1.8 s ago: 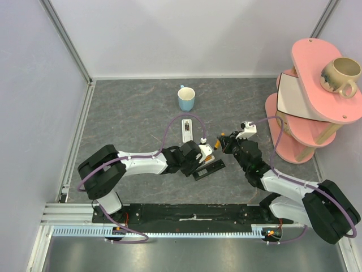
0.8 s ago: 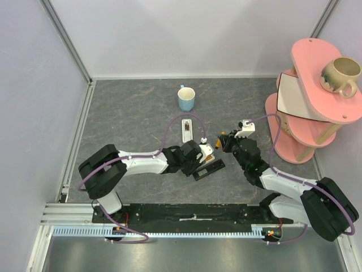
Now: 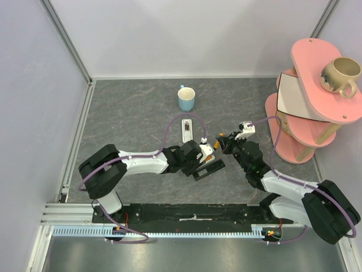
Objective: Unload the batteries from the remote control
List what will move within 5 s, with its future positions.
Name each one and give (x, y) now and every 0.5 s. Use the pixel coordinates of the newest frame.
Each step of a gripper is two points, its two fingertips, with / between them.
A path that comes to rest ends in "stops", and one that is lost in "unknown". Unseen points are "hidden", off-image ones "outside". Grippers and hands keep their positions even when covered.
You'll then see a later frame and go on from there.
slim white remote control: (203, 162) (203, 162) (203, 162) (203, 162) (203, 162) (203, 162) (203, 162) (203, 162) (203, 164) (205, 168) (206, 172)
robot's left gripper: (190, 165)/(194, 171) (191, 165)/(194, 170) (191, 165)/(194, 170) (191, 165)/(194, 170) (191, 165)/(194, 171) (190, 165)/(194, 170) (190, 165)/(194, 170) (190, 165)/(194, 170) (190, 165)/(194, 170) (192, 166)/(197, 172) (199, 177)/(204, 183)
robot's right gripper: (219, 136)/(219, 136) (220, 136)/(220, 136) (220, 136)/(221, 136) (218, 135)/(218, 135) (218, 134)/(218, 134) (211, 135)/(211, 135) (209, 139)/(209, 139) (214, 140)/(214, 140) (217, 139)/(217, 139) (219, 137)/(219, 137) (219, 137)/(219, 137)

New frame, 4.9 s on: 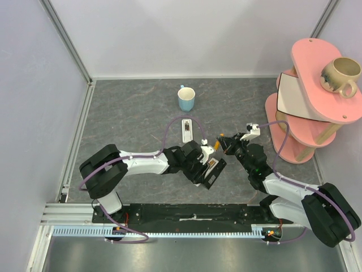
robot's left gripper: (198, 176)/(203, 182) (199, 178)/(203, 182) (194, 173)/(199, 178) stops

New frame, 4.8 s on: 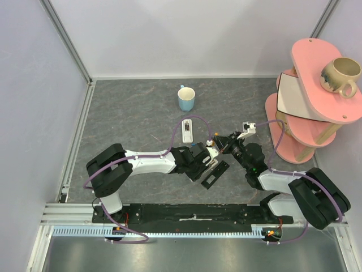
orange-handled screwdriver: (214, 144) (214, 144) (213, 144) (216, 141) (227, 139) stops
slim white remote control: (204, 169) (204, 169) (204, 169) (204, 168) (190, 136) (153, 131) (151, 133) (150, 135) (149, 138) stops
robot's left gripper: (194, 172)/(198, 177) (194, 172)/(198, 177) (194, 172)/(198, 177) (193, 170)/(197, 175) (182, 144)/(187, 148) (151, 136)/(158, 136) (143, 145)/(153, 145) (143, 145)/(155, 145) (169, 132)/(181, 134) (184, 129)/(197, 132) (181, 132)/(194, 135)
robot's right gripper: (213, 136)/(213, 136) (212, 136)/(212, 136) (210, 136)/(210, 136) (220, 130)/(220, 130) (233, 128)/(233, 128) (232, 131)/(232, 131) stops

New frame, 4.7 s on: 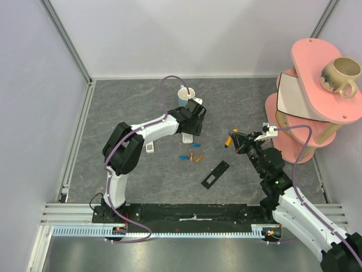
orange-handled screwdriver: (228, 142) (228, 142) (228, 142) (228, 142) (228, 142) (228, 142) (227, 142) (225, 143) (219, 145) (211, 149) (211, 149)
wide white remote control: (187, 131) (187, 131) (190, 142) (192, 155) (198, 165) (201, 171) (201, 172) (202, 172) (201, 172) (202, 169) (202, 168)
robot's left gripper: (184, 129)/(197, 132) (182, 132)/(194, 135) (182, 132)/(191, 135) (189, 139)/(197, 144) (196, 161)/(201, 169) (198, 168)/(203, 176) (199, 168)/(203, 177) (192, 170)/(198, 181) (189, 173)/(194, 181) (191, 170)/(196, 177) (189, 168)/(196, 177)
robot's right gripper: (232, 132)/(232, 132) (232, 132)/(232, 132) (232, 132)/(232, 132) (231, 132)/(231, 132) (232, 132)/(232, 132) (232, 132)/(232, 132) (231, 133)/(231, 133) (228, 134)/(228, 134) (221, 136)/(221, 136) (212, 142)/(212, 142) (212, 141)/(213, 141)

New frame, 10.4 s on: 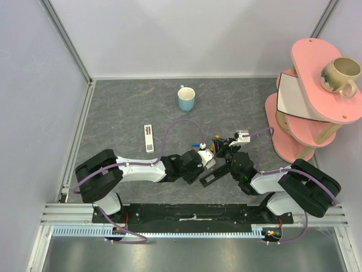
robot's left gripper: (191, 169)/(196, 176) (191, 169)/(196, 176) (191, 169)/(196, 176) (191, 169)/(196, 176) (190, 169)/(196, 177) (191, 169)/(196, 176) (184, 164)/(193, 174) (197, 143)/(206, 155) (210, 150)/(212, 154) (212, 151)/(213, 153) (206, 152)/(206, 152)
robot's right gripper: (216, 137)/(216, 137) (214, 137)/(214, 137) (213, 137)/(213, 137) (215, 138)/(215, 138) (216, 138)/(216, 138) (206, 147)/(206, 147) (212, 137)/(212, 137) (213, 139)/(213, 139) (211, 138)/(212, 138) (211, 139)/(211, 139) (208, 142)/(215, 139)

